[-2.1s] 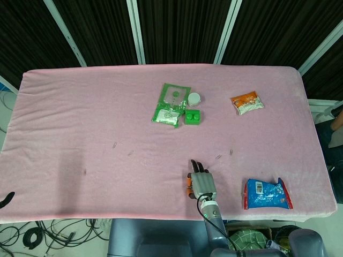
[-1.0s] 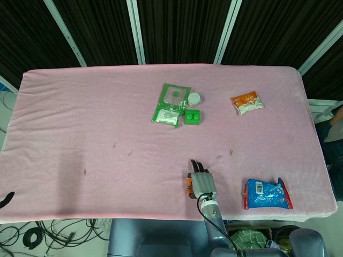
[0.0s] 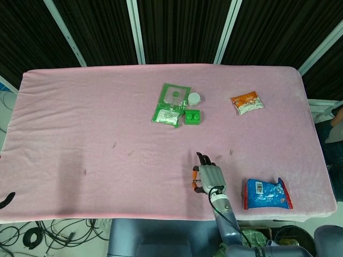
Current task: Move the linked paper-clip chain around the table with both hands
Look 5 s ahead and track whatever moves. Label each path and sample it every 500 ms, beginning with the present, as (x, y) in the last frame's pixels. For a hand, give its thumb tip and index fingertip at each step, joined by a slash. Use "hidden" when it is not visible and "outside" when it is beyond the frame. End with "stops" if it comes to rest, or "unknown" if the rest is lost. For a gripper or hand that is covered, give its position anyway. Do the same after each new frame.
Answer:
silver beaded magnetic rod: (202, 182) (206, 163) (207, 151) (208, 148) (208, 149) (208, 150) (211, 152) (213, 153) (218, 150) (227, 147) (227, 149)
right robot hand: (194, 183)/(195, 179) (198, 163)/(199, 159) (200, 149)/(202, 146) (202, 146)/(204, 143) (203, 147)/(204, 144) (203, 149)/(205, 146) (206, 151)/(207, 148) (209, 152)/(210, 148) (213, 149)/(215, 146) (223, 145)/(225, 142) (223, 147)/(224, 143)

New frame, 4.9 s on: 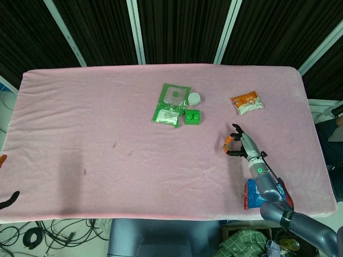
silver beaded magnetic rod: (228, 149) (223, 148) (212, 150) (185, 152) (176, 158) (172, 161) (170, 161) stops
left robot hand: (19, 192)/(6, 155) (18, 192)/(5, 155) (14, 192)/(0, 155) (12, 192)/(0, 155) (10, 192)/(0, 155) (9, 192)/(0, 155) (9, 192)/(0, 155) (10, 192)/(0, 155) (15, 192)/(1, 155) (25, 190)/(14, 154) (32, 179)/(26, 146)
right robot hand: (224, 147)/(226, 143) (218, 146)/(220, 143) (205, 150)/(206, 147) (177, 153)/(178, 150) (168, 160)/(169, 156) (164, 162)/(164, 158) (161, 163)/(161, 152) (175, 156)/(174, 134) (212, 134)/(212, 108) (255, 139)/(258, 110) (277, 179)/(283, 147)

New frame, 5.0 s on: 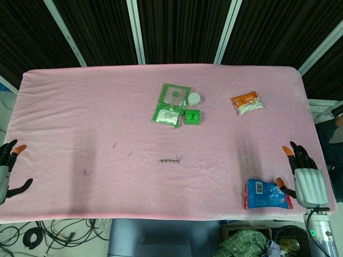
left robot hand: (32, 179)/(26, 146) (65, 183)/(68, 150) (92, 174)/(101, 146) (111, 156)/(121, 134) (137, 153)/(143, 139) (152, 161)/(157, 147) (155, 161)/(159, 150) (156, 163)/(160, 153) (160, 164)/(163, 156) stops
right robot hand: (277, 179)/(283, 147) (278, 198)/(281, 165) (277, 198)/(281, 164) (278, 197)/(282, 164) (280, 196)/(286, 163) (281, 195)/(287, 163) (283, 195)/(289, 163) (284, 194)/(290, 163) stops

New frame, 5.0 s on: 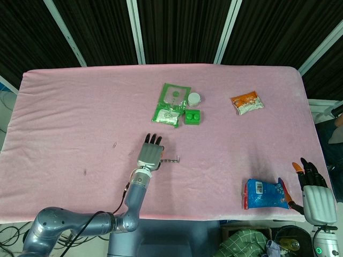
silver beaded magnetic rod: (169, 161) (169, 161) (170, 161) (170, 161) (169, 161) (166, 158) (159, 153) (148, 149) (137, 148) (128, 148) (121, 146)
small paper clip: (177, 158) (178, 158) (179, 159) (179, 160) (178, 161) (175, 159) (168, 155) (157, 151) (145, 150) (135, 151) (128, 149)
small paper clip: (179, 160) (179, 159) (179, 160) (180, 161) (179, 162) (176, 160) (169, 156) (157, 152) (145, 151) (135, 152) (129, 149)
left robot hand: (159, 162)/(161, 157) (160, 161)/(162, 158) (161, 161)/(162, 158) (161, 160)/(163, 157) (160, 160)/(162, 157) (158, 157)/(160, 154) (152, 152)/(154, 149) (142, 147)/(144, 144) (131, 146)/(133, 143) (123, 147)/(125, 144) (116, 144)/(119, 141)

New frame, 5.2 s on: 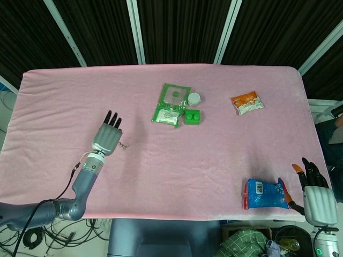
silver beaded magnetic rod: (120, 143) (106, 140) (108, 141) (100, 141) (83, 155) (78, 165) (81, 166) (102, 157) (135, 147) (154, 150) (153, 153)
small paper clip: (126, 147) (113, 142) (115, 143) (108, 144) (91, 157) (86, 168) (89, 168) (110, 161) (143, 151) (163, 153) (163, 154)
small paper clip: (127, 147) (114, 143) (115, 143) (109, 144) (92, 158) (87, 168) (90, 169) (111, 161) (144, 151) (163, 153) (163, 155)
small paper clip: (126, 148) (112, 144) (114, 144) (107, 145) (90, 159) (85, 169) (89, 169) (110, 162) (143, 152) (162, 154) (163, 155)
small paper clip: hidden (114, 145) (115, 145) (107, 146) (90, 159) (85, 169) (88, 170) (109, 162) (142, 152) (162, 155) (162, 156)
small paper clip: hidden (85, 172) hidden (85, 172) (85, 172) (85, 172) (87, 170) (109, 162) (141, 152) (161, 155) (162, 156)
left robot hand: (115, 142)/(117, 139) (100, 138)/(103, 135) (102, 139)/(105, 136) (94, 140)/(97, 137) (76, 153)/(79, 150) (72, 163)/(74, 160) (75, 164)/(77, 161) (95, 156)/(97, 153) (128, 145)/(130, 142) (146, 149)/(148, 144) (140, 155)/(145, 143)

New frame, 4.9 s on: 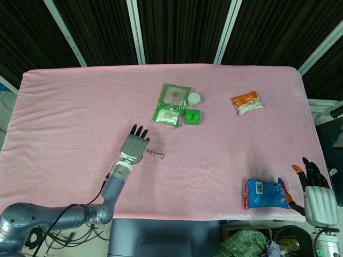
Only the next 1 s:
left robot hand: (143, 155)/(146, 146) (129, 154)/(139, 129) (74, 175)/(80, 140)
right robot hand: (286, 194)/(292, 165) (287, 194)/(293, 165) (288, 195)/(299, 161)

